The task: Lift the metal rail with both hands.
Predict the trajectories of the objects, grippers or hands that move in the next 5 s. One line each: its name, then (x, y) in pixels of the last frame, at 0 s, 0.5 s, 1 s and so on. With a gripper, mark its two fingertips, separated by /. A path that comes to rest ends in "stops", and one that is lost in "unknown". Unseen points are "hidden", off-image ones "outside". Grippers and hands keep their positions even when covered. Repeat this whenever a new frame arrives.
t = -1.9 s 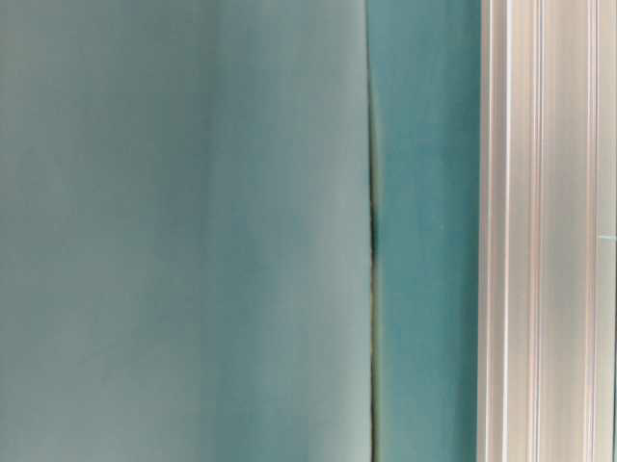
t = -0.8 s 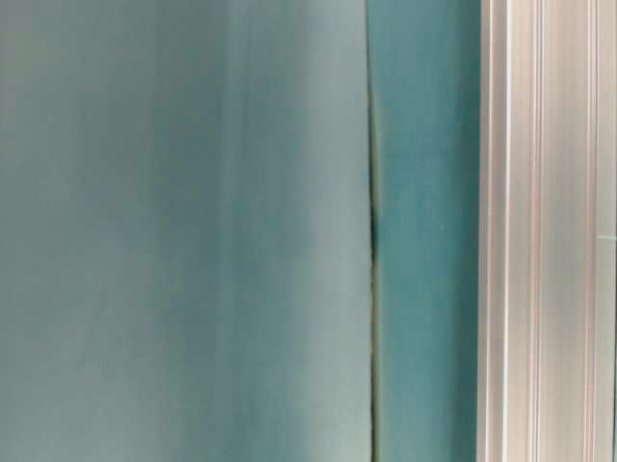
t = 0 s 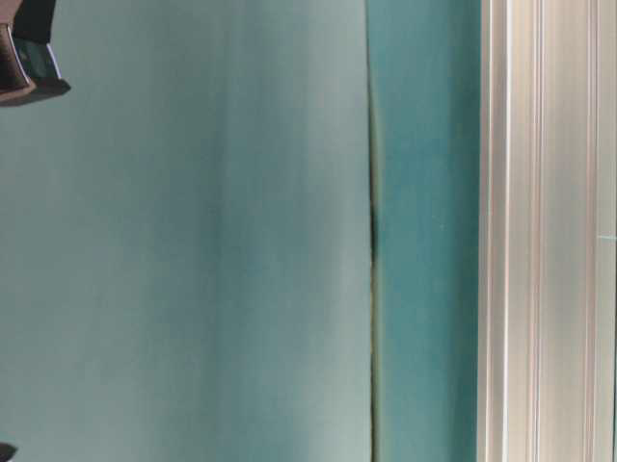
aluminium rail: (548, 236) (548, 236) (548, 236) (548, 236) (548, 236) (548, 236) (548, 236) (550, 233) (548, 233) (497, 231) hidden
right gripper: outside (349, 0)/(347, 0) (372, 8)/(376, 0) outside outside outside outside outside outside outside outside

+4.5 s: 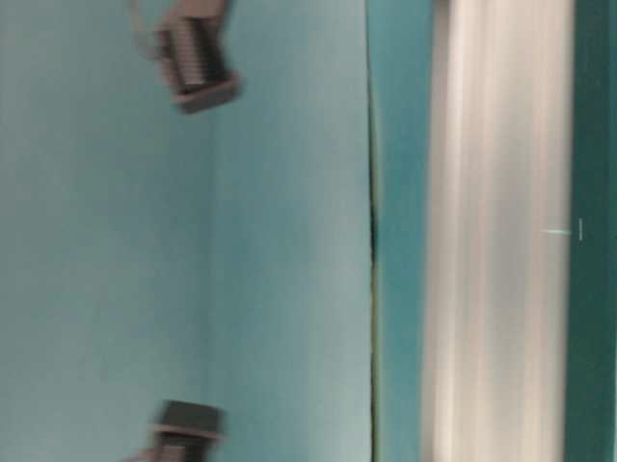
aluminium rail: (497, 231) hidden hidden hidden hidden hidden hidden (52, 234) (251, 243) (392, 242) (483, 241)
right gripper: outside outside outside outside outside outside outside outside (270, 0)/(270, 0) (377, 0)/(381, 0) (466, 0)/(473, 0)

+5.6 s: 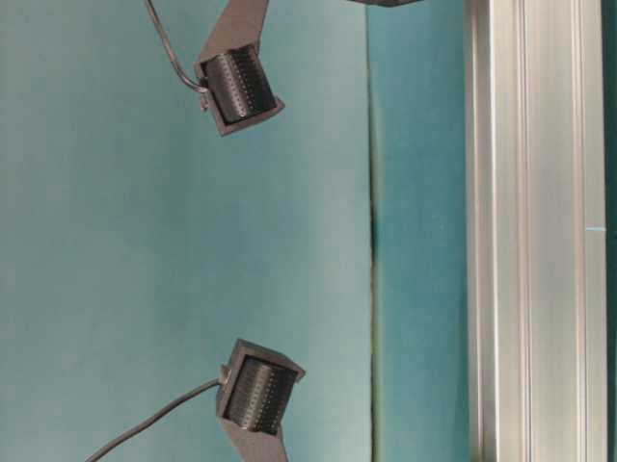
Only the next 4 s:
aluminium rail: (536, 229) (537, 234) (545, 236) (549, 239) (549, 237) stops

